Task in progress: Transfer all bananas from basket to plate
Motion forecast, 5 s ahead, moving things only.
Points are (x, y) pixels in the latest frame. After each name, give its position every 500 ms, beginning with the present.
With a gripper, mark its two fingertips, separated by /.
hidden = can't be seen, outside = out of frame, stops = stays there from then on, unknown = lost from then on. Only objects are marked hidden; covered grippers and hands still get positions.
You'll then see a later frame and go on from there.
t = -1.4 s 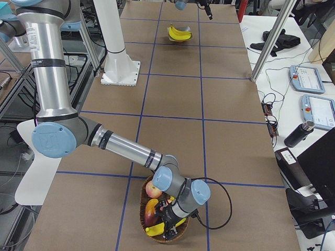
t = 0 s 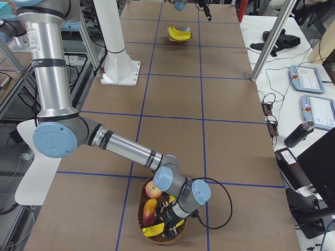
robot's right gripper: (154, 220)/(160, 234) (149, 222)/(154, 235) (149, 224)/(153, 235) (153, 228)/(153, 228) (155, 227)/(155, 227) (153, 223)/(156, 231) (151, 224)/(155, 235) (147, 225)/(152, 238) (141, 224)/(146, 239) stops

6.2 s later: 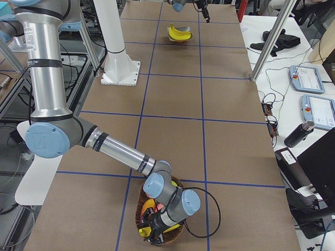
yellow banana: (160, 229) (163, 229) (166, 229) (177, 218) (208, 179) (227, 137) (220, 98) (207, 81) (195, 63) (187, 54) (186, 53)
robot's left gripper: (208, 20)/(208, 22) (208, 19)/(207, 22) (208, 20)/(207, 22) (208, 20)/(207, 22) (208, 20)/(207, 23) (207, 22)/(208, 24) (205, 31)/(207, 31) (200, 38)/(203, 35) (197, 41)/(199, 36) (193, 44)/(194, 39) (189, 48)/(190, 43)
robot's right gripper: (141, 226)/(145, 239) (142, 228)/(145, 236) (146, 227)/(149, 235) (152, 226)/(156, 234) (183, 193)/(186, 200) (211, 137)/(214, 142) (204, 95)/(205, 100) (191, 67)/(191, 72) (178, 55)/(178, 59) (173, 51)/(174, 56) (173, 51)/(174, 56)

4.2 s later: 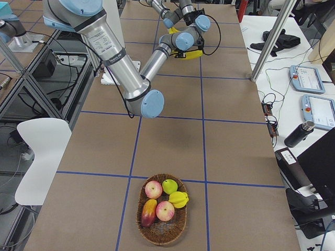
yellow banana: (188, 55) (187, 54) (186, 53) (185, 53) (185, 52) (184, 52) (184, 52) (185, 52) (186, 53) (189, 52) (195, 40)
robot's left gripper: (195, 42)/(197, 37) (190, 46)/(192, 41) (187, 50)/(189, 45) (186, 52)/(187, 48) (185, 54)/(186, 49) (186, 55)/(187, 51) (186, 56)/(187, 54) (186, 56)/(187, 54) (187, 57)/(187, 55) (188, 59)/(189, 58) (197, 44)/(197, 43)
robot's right gripper: (175, 53)/(175, 57) (173, 51)/(174, 56) (173, 51)/(174, 55) (172, 50)/(173, 55) (171, 50)/(172, 54) (171, 50)/(172, 54) (171, 50)/(172, 54) (171, 45)/(173, 57) (175, 43)/(177, 56) (184, 41)/(184, 55) (201, 54)/(202, 68)

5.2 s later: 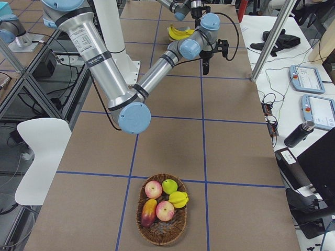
yellow banana: (198, 33) (193, 28) (189, 23) (186, 22) (185, 24) (184, 26) (184, 27) stops
robot's left gripper: (197, 36)/(198, 35) (195, 24)/(194, 24) (189, 24)/(188, 23) (188, 25)/(187, 24) (186, 27)/(185, 27) (186, 28)/(185, 28) (186, 27)/(184, 27) (192, 27)/(190, 27) (206, 21)/(206, 24) (213, 6)/(212, 11) outside
robot's right gripper: (204, 61)/(205, 74) (204, 71)/(205, 83) (203, 75)/(204, 86) (202, 76)/(203, 88) (201, 77)/(202, 88) (201, 77)/(201, 89) (201, 77)/(201, 88) (201, 79)/(202, 90) (204, 88)/(204, 99) (208, 108)/(209, 119) (213, 130)/(216, 145)

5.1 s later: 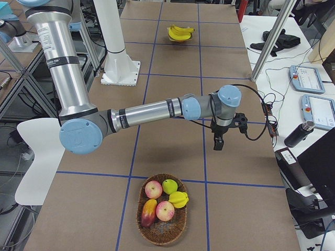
robot's left gripper: outside outside outside/(200, 1) outside/(196, 0) outside stops
robot's right gripper: (213, 133)/(215, 149) (203, 152)/(204, 170) (194, 159)/(194, 179) (191, 162)/(190, 181) (189, 163)/(188, 182) (189, 162)/(188, 181) (188, 162)/(187, 181) (188, 163)/(186, 182) (186, 163)/(185, 182) (179, 161)/(177, 181) (180, 161)/(178, 180)

